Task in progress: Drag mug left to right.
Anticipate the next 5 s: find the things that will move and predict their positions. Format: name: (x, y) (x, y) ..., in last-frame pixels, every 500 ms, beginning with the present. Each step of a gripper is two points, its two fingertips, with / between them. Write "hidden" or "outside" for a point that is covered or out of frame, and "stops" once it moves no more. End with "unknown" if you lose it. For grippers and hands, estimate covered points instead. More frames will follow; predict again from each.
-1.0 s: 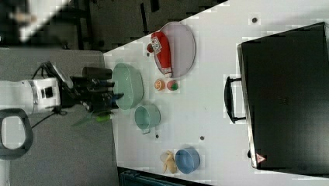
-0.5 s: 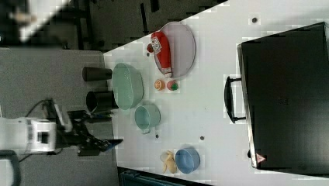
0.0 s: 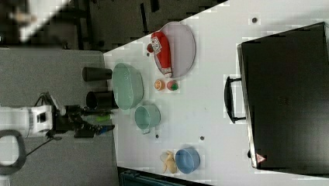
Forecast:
green mug: (148, 118) (148, 118) (148, 118) (148, 118) (148, 118) (148, 118) (155, 120) (166, 117) (177, 115) (185, 114) (194, 113)
black robot gripper: (113, 112)/(115, 126) (123, 117)/(127, 122) (133, 121)/(138, 119) (144, 122)/(150, 121) (155, 123)/(161, 123) (157, 121)/(160, 120) (164, 119)/(167, 119) (177, 115)/(180, 115) (188, 113)/(191, 112) (197, 111)/(200, 111) (206, 110)/(209, 110)

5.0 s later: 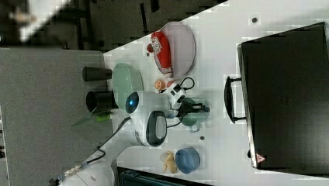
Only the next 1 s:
green mug: (194, 113) (200, 113) (203, 112)
black robot gripper: (207, 110)/(210, 109) (211, 112)/(217, 112) (209, 115)/(216, 115)

